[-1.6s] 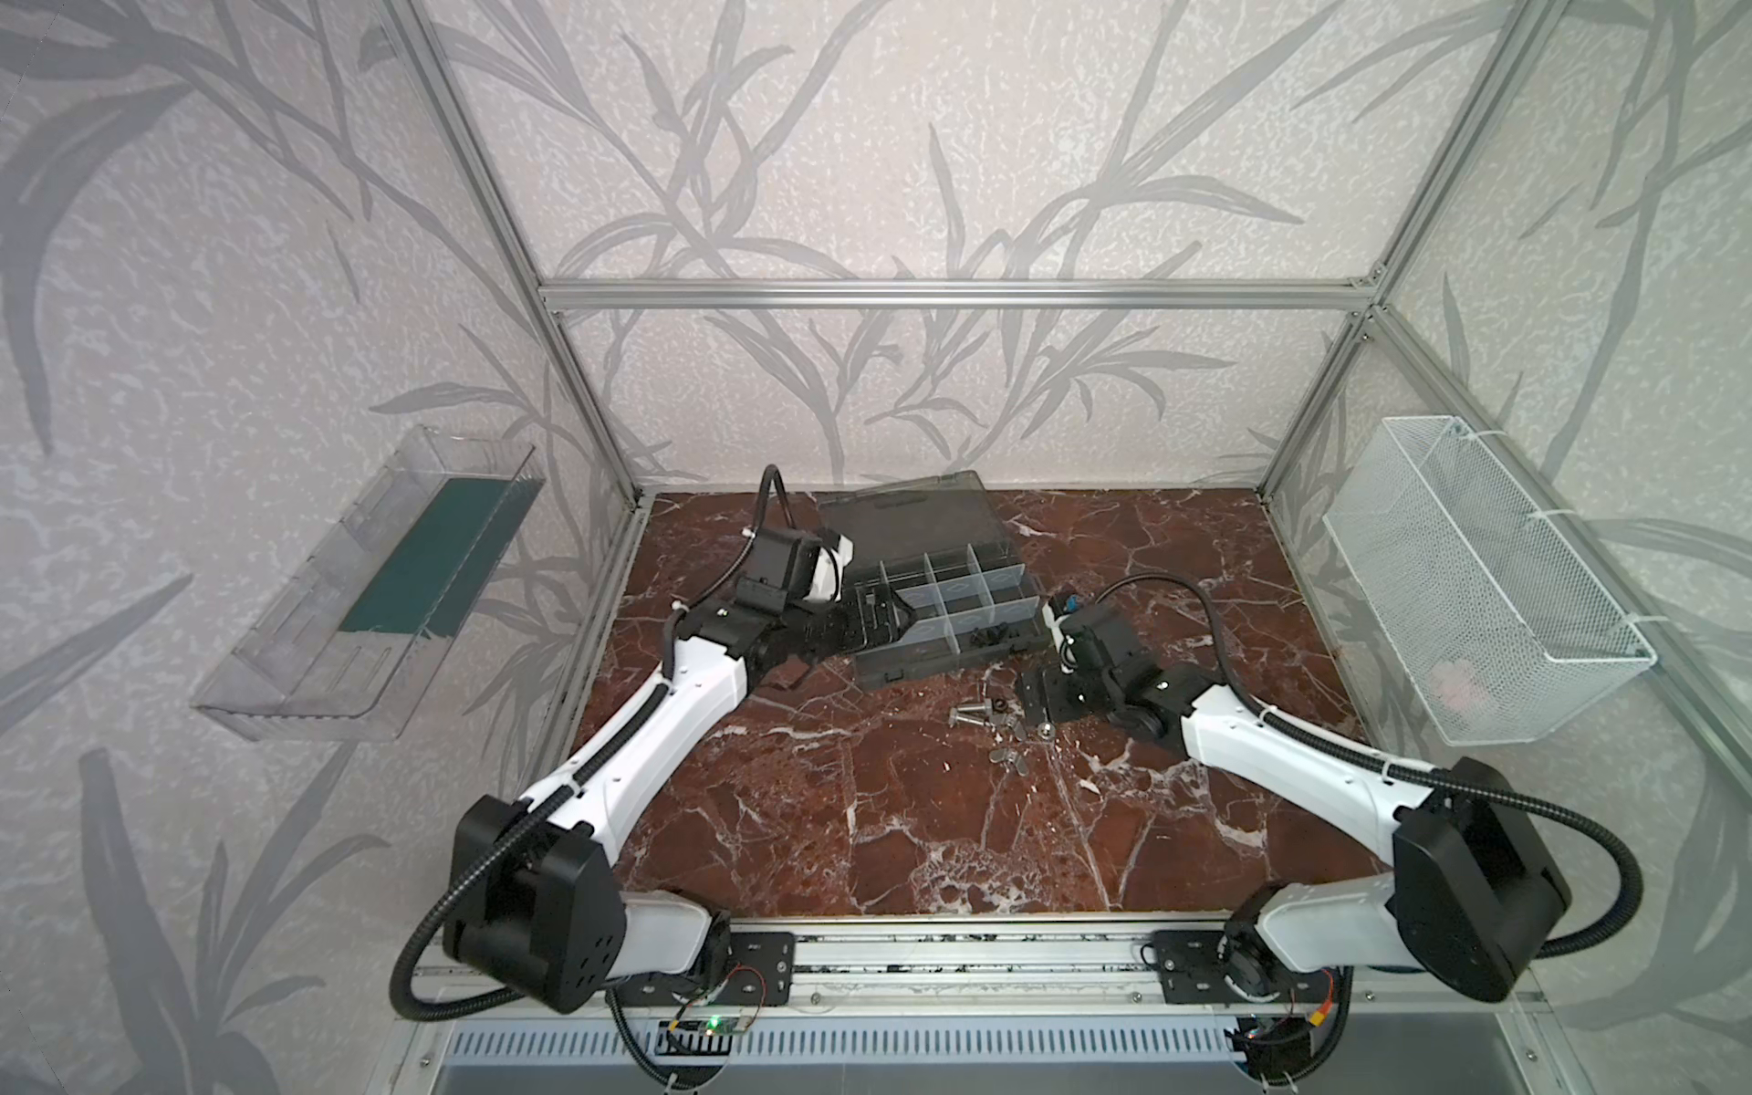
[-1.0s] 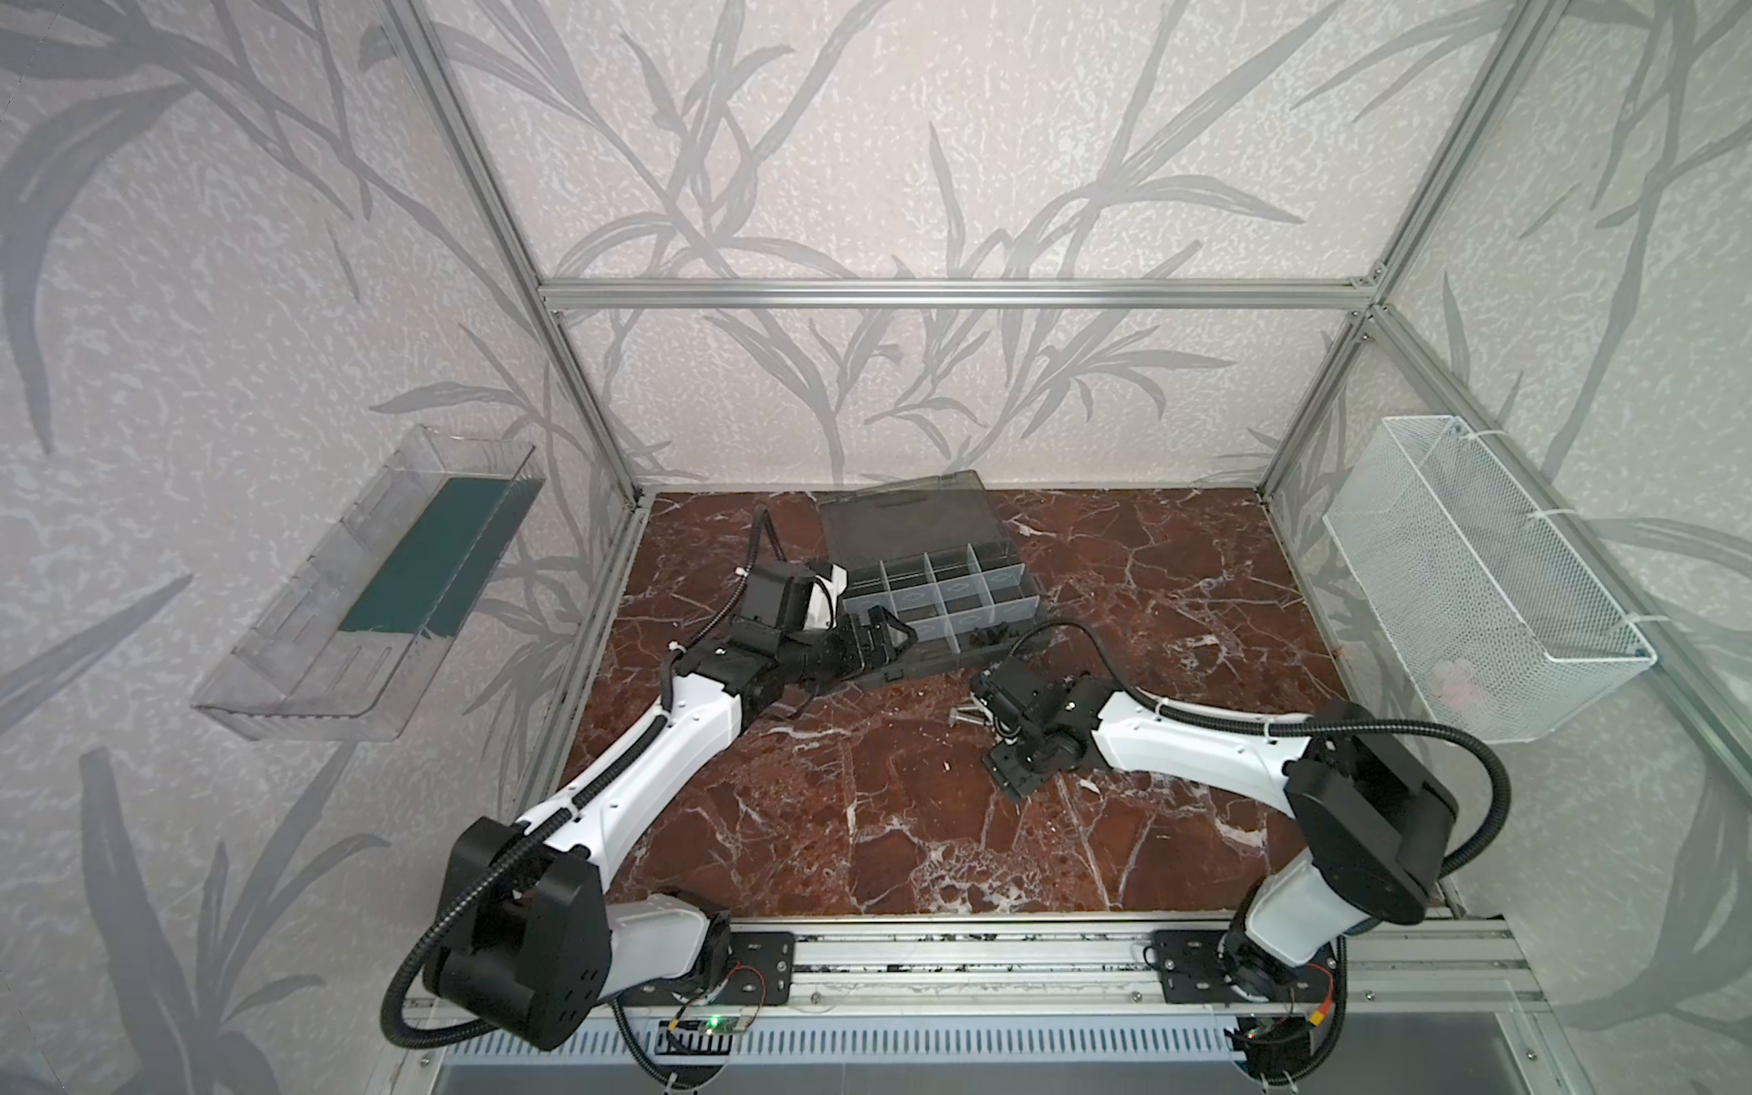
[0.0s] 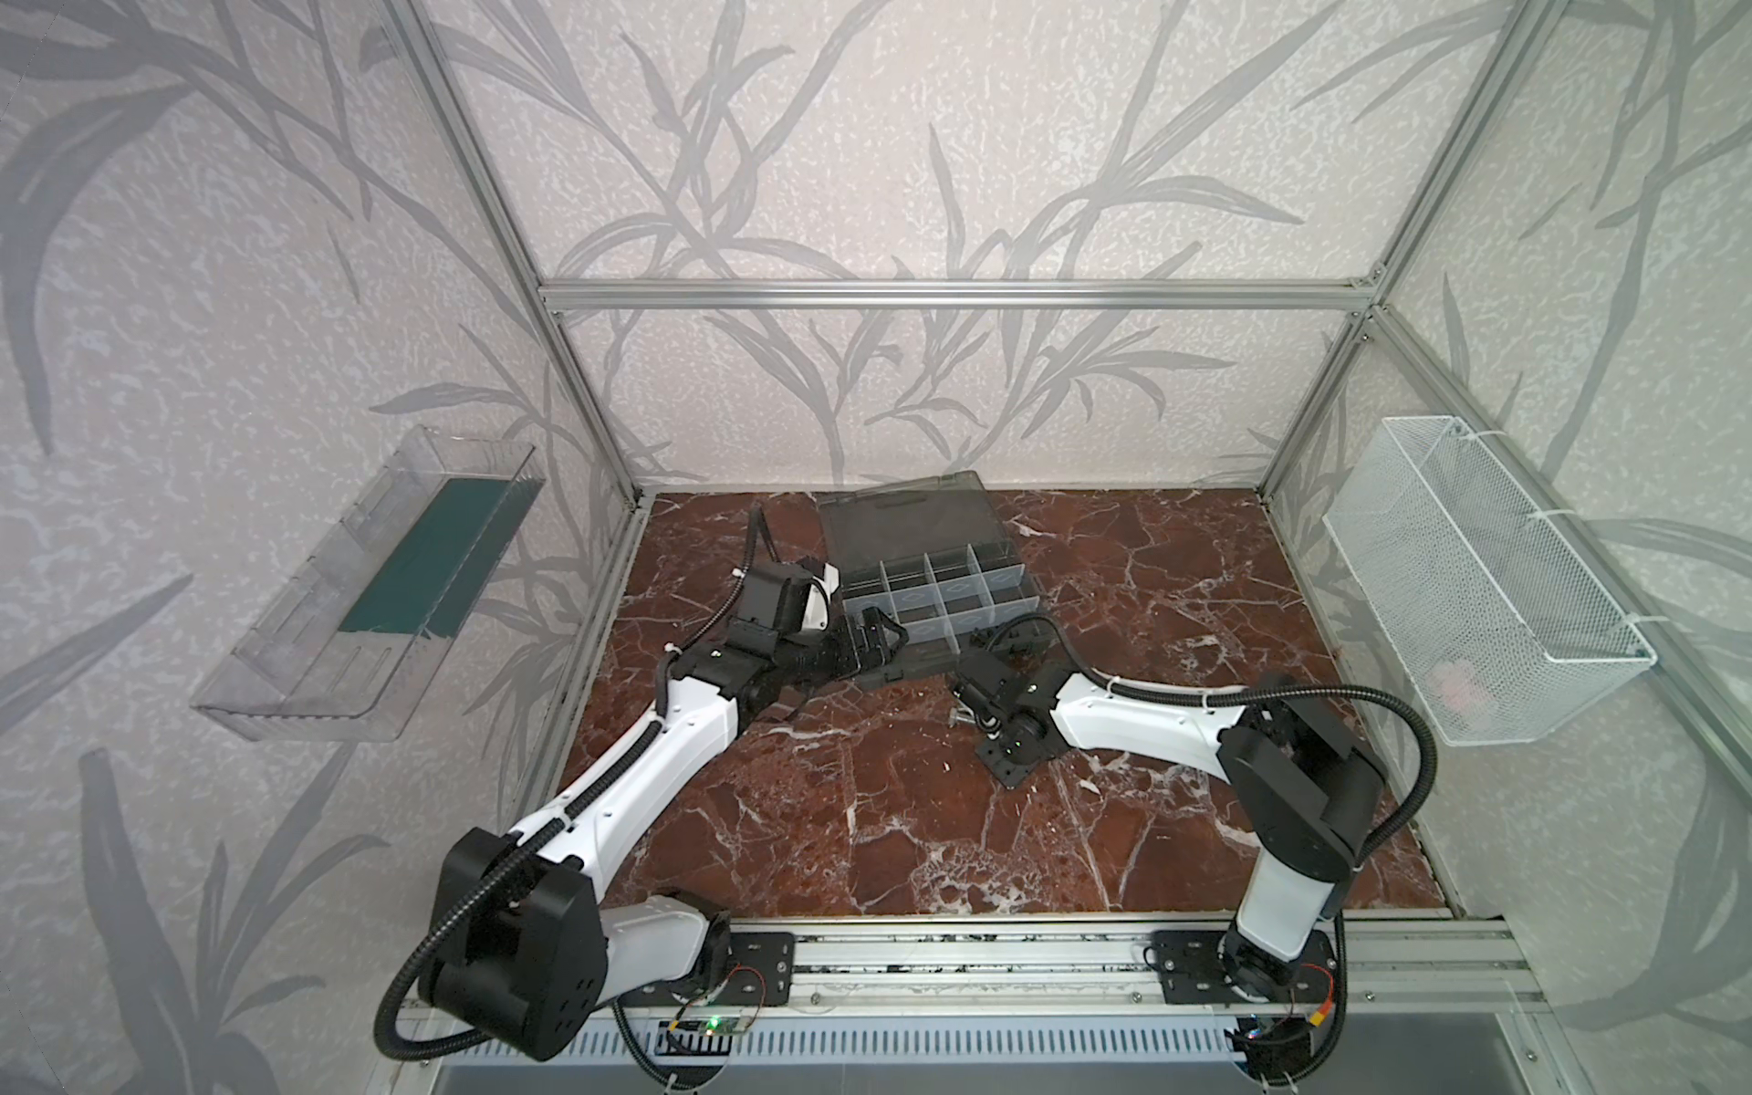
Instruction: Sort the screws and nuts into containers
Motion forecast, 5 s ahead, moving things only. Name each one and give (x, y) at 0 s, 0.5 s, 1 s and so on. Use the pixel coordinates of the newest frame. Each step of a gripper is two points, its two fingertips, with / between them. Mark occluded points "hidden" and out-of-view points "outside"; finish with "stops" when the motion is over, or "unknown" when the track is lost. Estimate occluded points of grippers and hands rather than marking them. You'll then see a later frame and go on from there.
robot's left gripper: (854, 656)/(905, 635) (876, 654)/(923, 633) (884, 651)/(930, 634) (862, 629)/(916, 620) (800, 604)/(865, 592) (773, 612)/(840, 595) (757, 617)/(826, 597) (767, 622)/(834, 602) (821, 616)/(880, 601) (884, 628)/(921, 606) (899, 626)/(928, 600)
robot's right gripper: (1000, 767)/(1021, 748) (1007, 767)/(1018, 760) (992, 733)/(1000, 728) (952, 666)/(961, 661) (885, 606)/(894, 603) (871, 594)/(879, 591) (868, 605)/(876, 603) (868, 611)/(883, 606) (921, 594)/(940, 588) (1014, 672)/(1039, 664) (1008, 705)/(1037, 693)

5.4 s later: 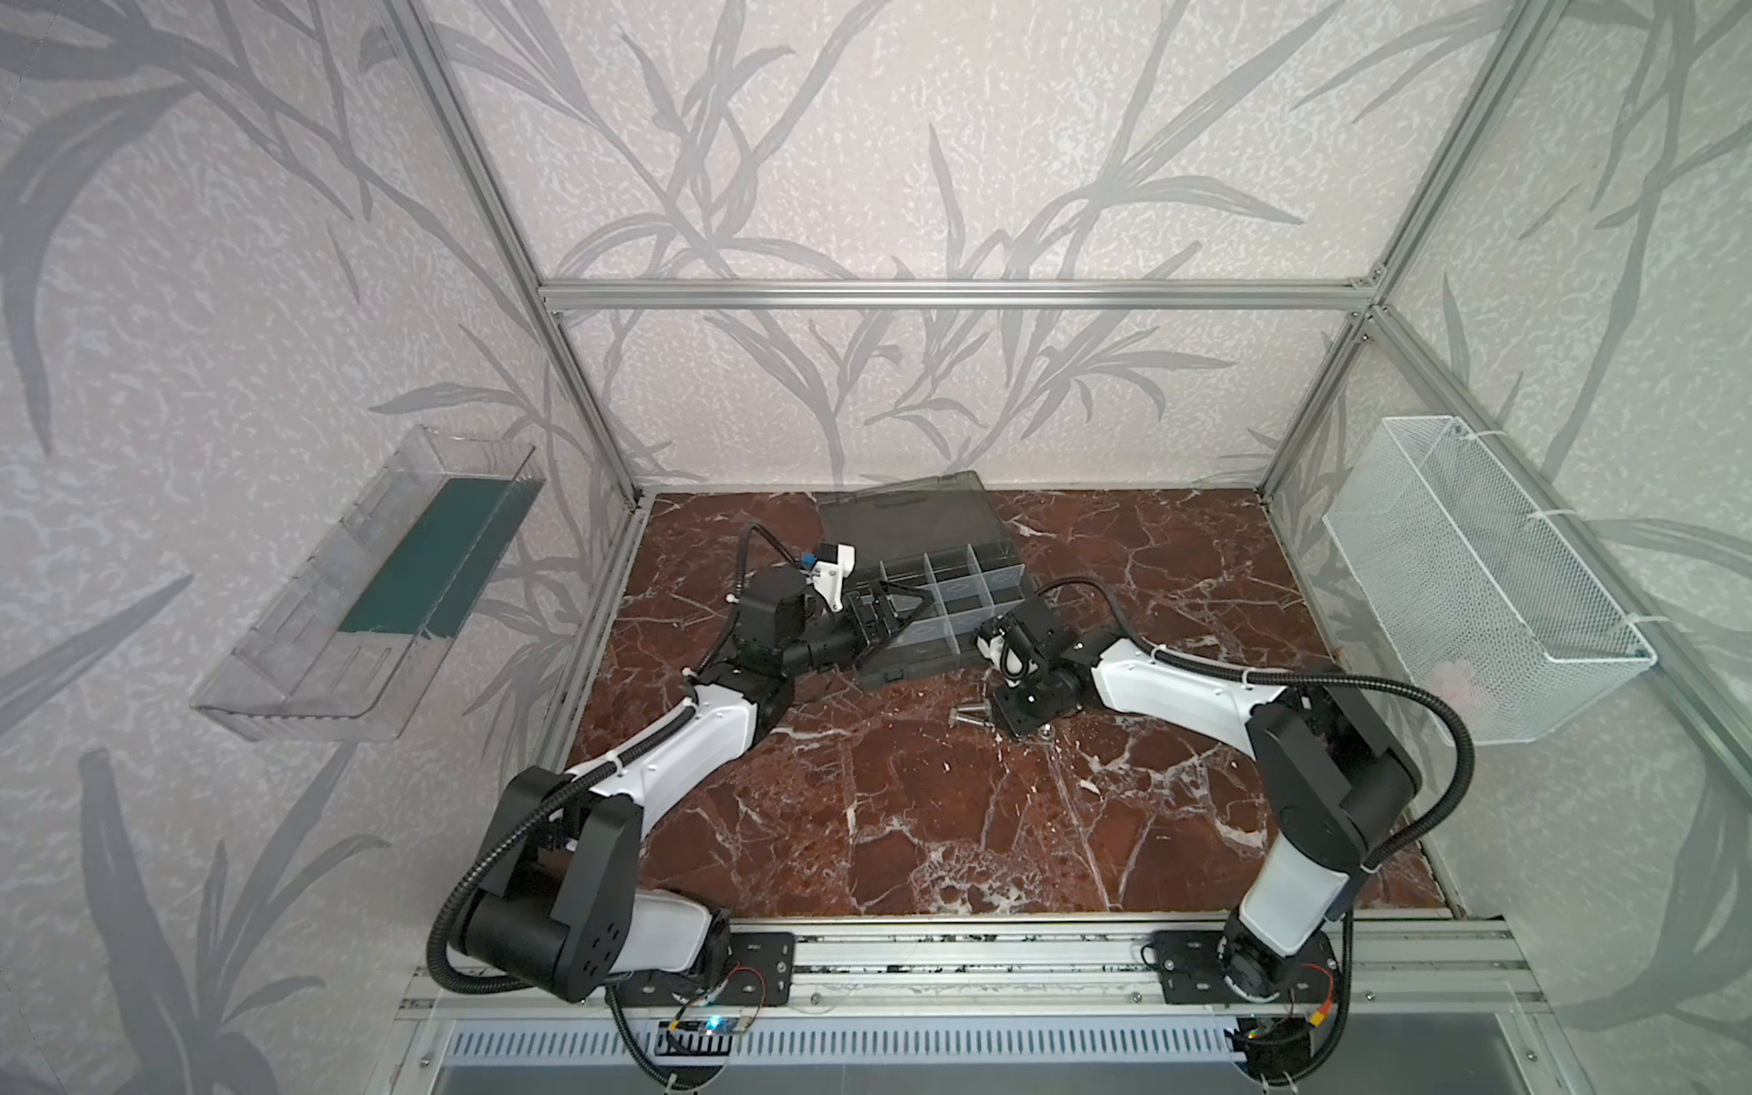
robot's left gripper: (903, 625)/(929, 598) (903, 626)/(929, 598) (900, 623)/(925, 595) (876, 617)/(901, 587) (835, 604)/(860, 571) (814, 602)/(831, 563) (812, 600)/(829, 561) (811, 600)/(827, 560) (811, 600)/(827, 560) (830, 606)/(848, 568) (859, 621)/(881, 585)
robot's right gripper: (995, 721)/(1019, 708) (1000, 727)/(1015, 719) (1004, 724)/(1012, 719) (993, 684)/(1002, 679) (950, 615)/(959, 611) (898, 596)/(906, 593) (867, 608)/(874, 605) (869, 609)/(881, 604) (872, 608)/(888, 602) (914, 611)/(936, 601) (960, 680)/(988, 665)

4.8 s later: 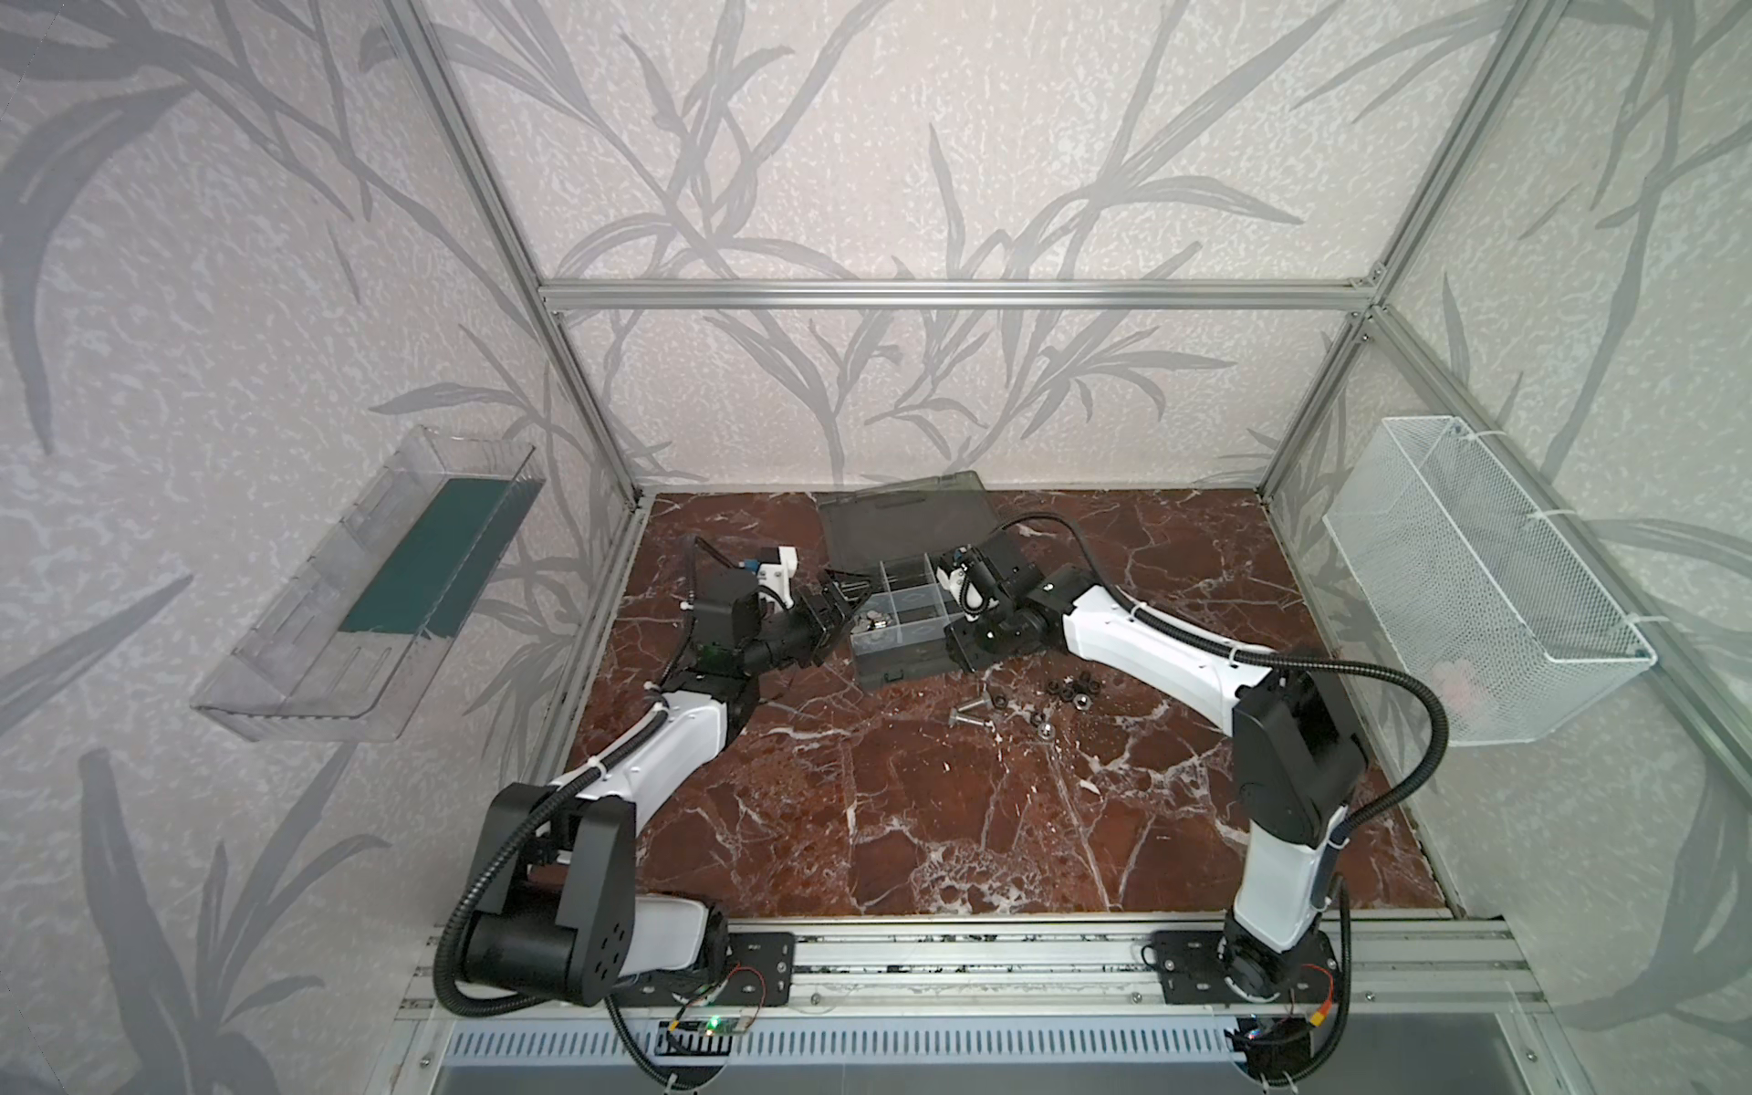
silver screw: (969, 717) hidden hidden hidden hidden hidden hidden hidden hidden hidden (923, 654)
robot's right gripper: (946, 653)/(973, 639) (962, 714)/(992, 697) (954, 729)/(977, 714) (958, 735)/(975, 724) (961, 732)/(970, 726) (956, 720)/(962, 716) (927, 660)/(933, 655) (921, 646)/(927, 642) (922, 650)/(933, 642) (926, 649)/(939, 641) (950, 657)/(971, 644)

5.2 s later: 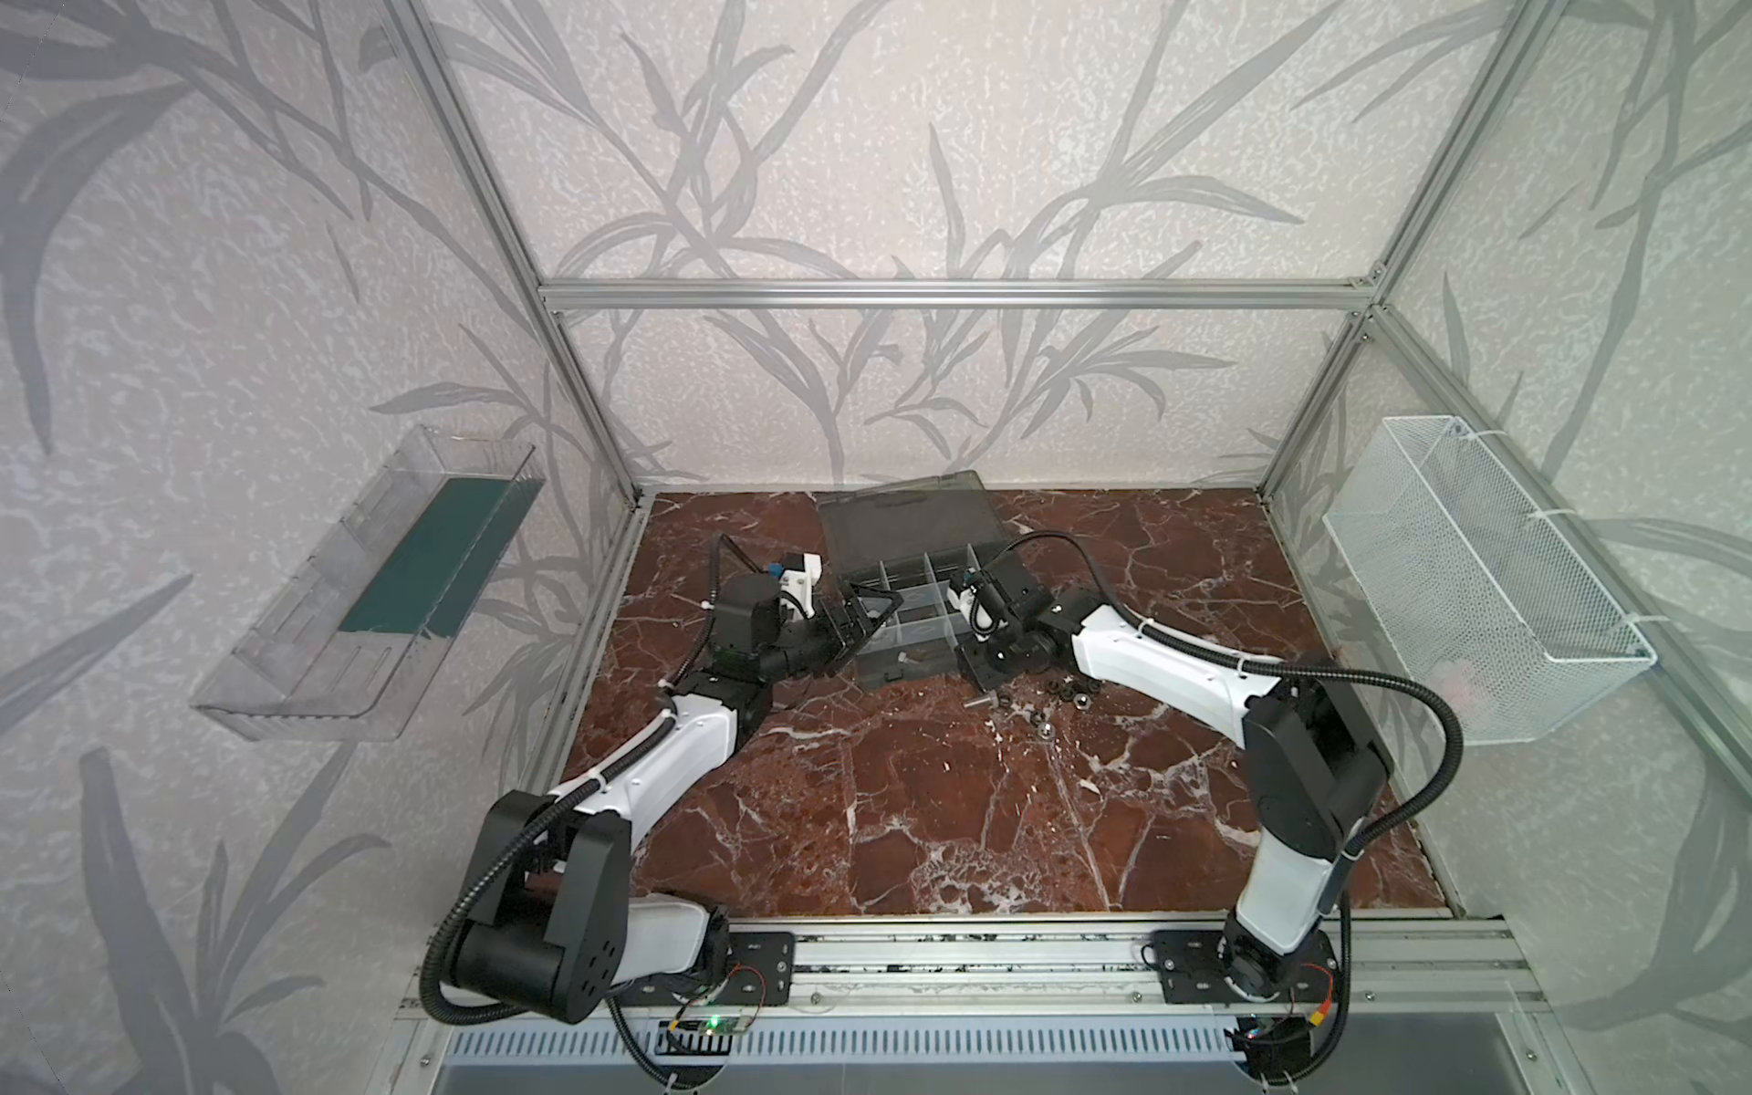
silver screw: (977, 701) hidden hidden hidden hidden hidden hidden hidden hidden hidden (912, 660)
robot's right gripper: (961, 671)/(988, 656) (970, 699)/(1016, 683) (963, 712)/(1010, 694) (957, 707)/(996, 690) (961, 707)/(991, 692) (961, 706)/(989, 693) (947, 673)/(975, 660) (905, 625)/(934, 613) (905, 646)/(934, 634) stops

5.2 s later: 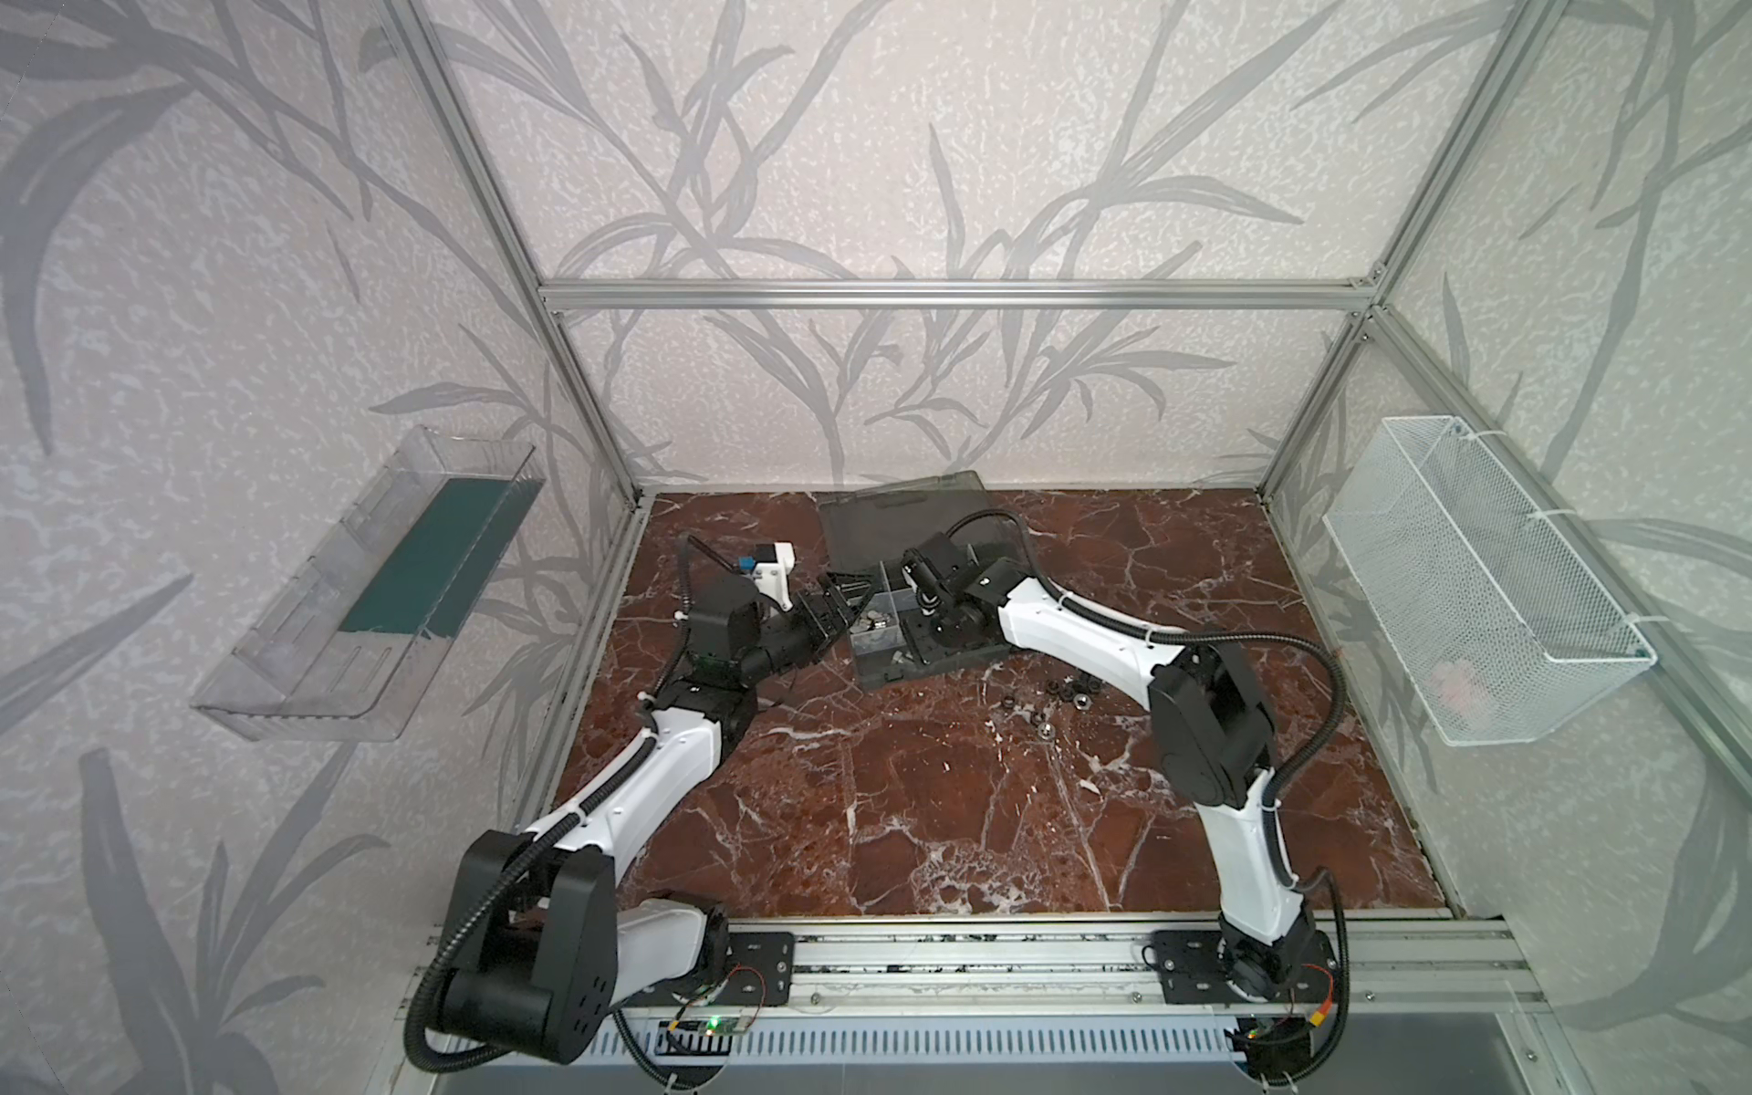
robot's left gripper: (853, 613)/(878, 583) (889, 629)/(929, 615) (921, 634)/(978, 647) (935, 643)/(996, 672) (941, 663)/(996, 700) (942, 661)/(997, 698) (942, 659)/(998, 696) (937, 650)/(995, 686) (899, 621)/(963, 648) (851, 552)/(920, 564) (842, 574)/(909, 579)
robot's right gripper: (911, 645)/(947, 631) (972, 633)/(1011, 621) (1049, 650)/(1100, 641) (1068, 670)/(1131, 661) (1049, 727)/(1105, 714) (1034, 738)/(1072, 728) (1033, 740)/(1056, 732) (1035, 733)/(1049, 728) (1004, 628)/(1017, 623) (954, 514)/(967, 510) (944, 585)/(956, 582)

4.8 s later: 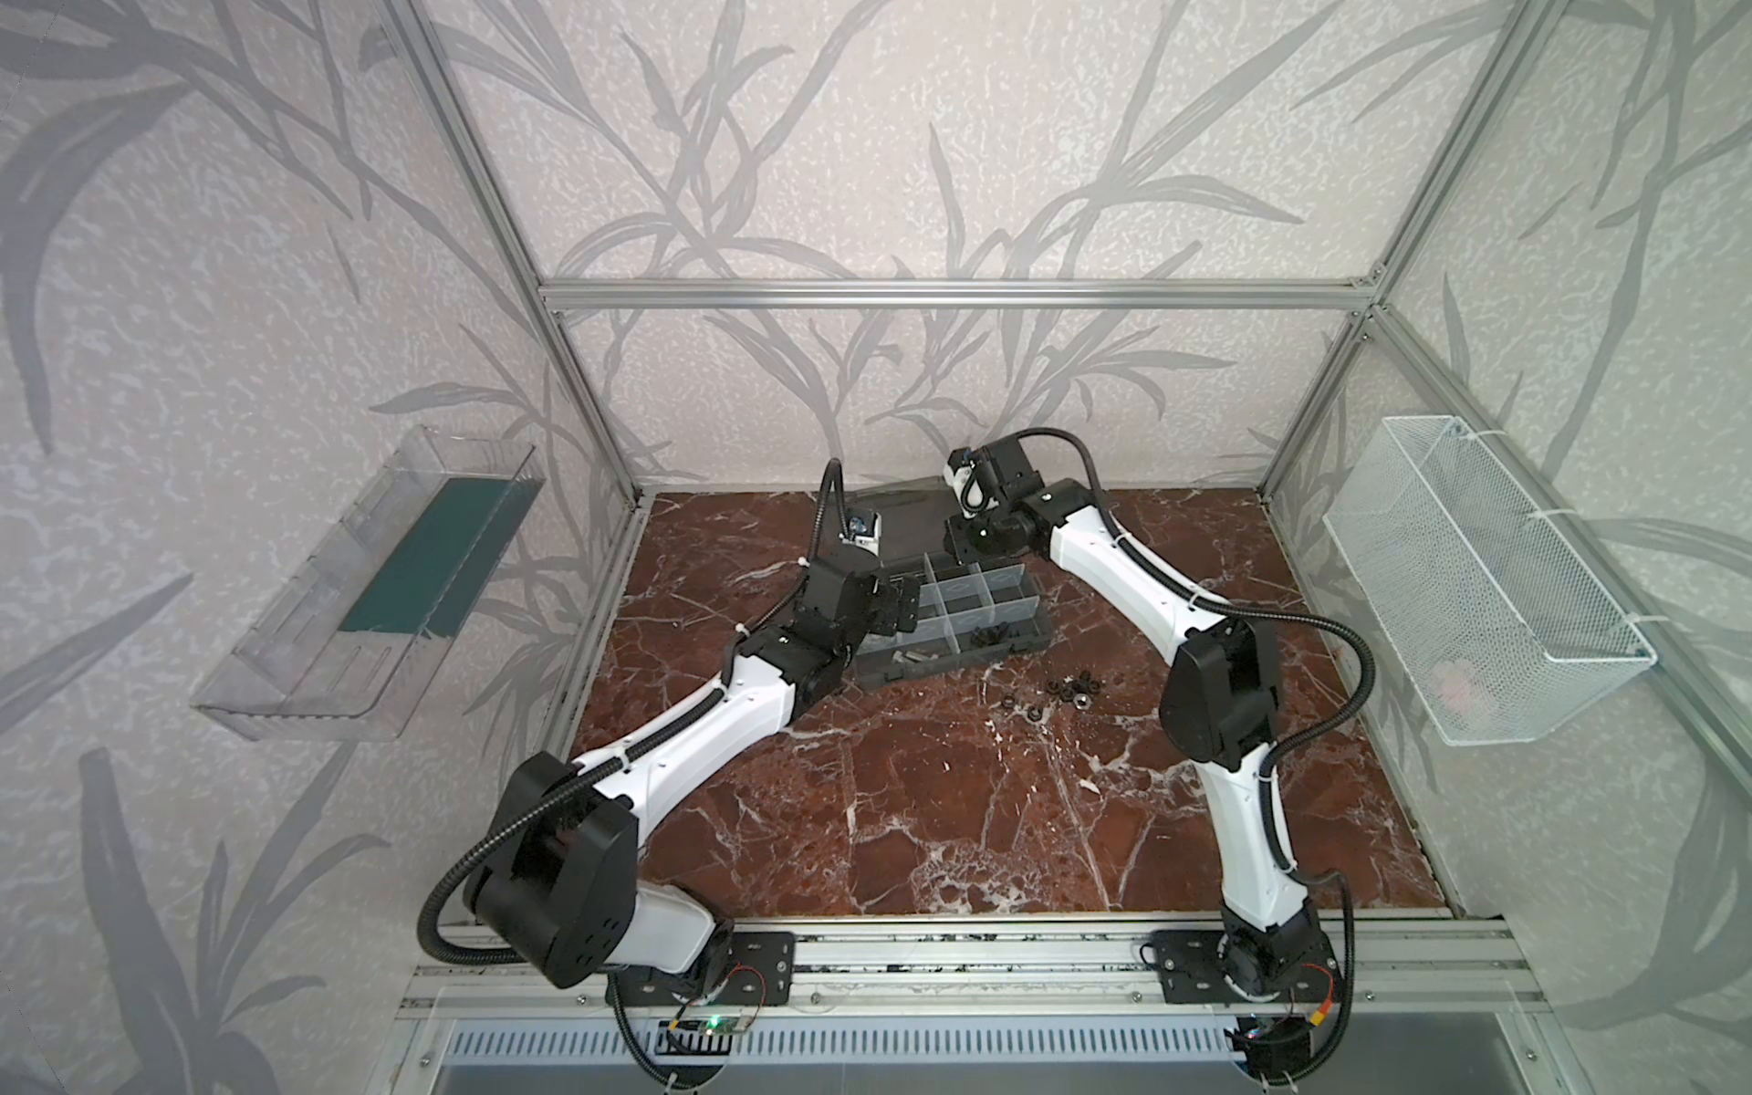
robot's left gripper: (843, 567)/(910, 577) (844, 576)/(911, 575) (846, 577)/(911, 574) (845, 580)/(911, 576) (846, 580)/(911, 576) (866, 580)/(929, 579) (927, 598)/(986, 607) (946, 621)/(1003, 628) (957, 639)/(1013, 646) stops
robot's right gripper: (943, 545)/(956, 541) (935, 588)/(947, 585) (916, 583)/(928, 580) (906, 597)/(921, 592) (905, 597)/(921, 593) (938, 603)/(962, 596) (1040, 652)/(1101, 637) (1064, 703)/(1120, 689) (1068, 717)/(1101, 708) stops

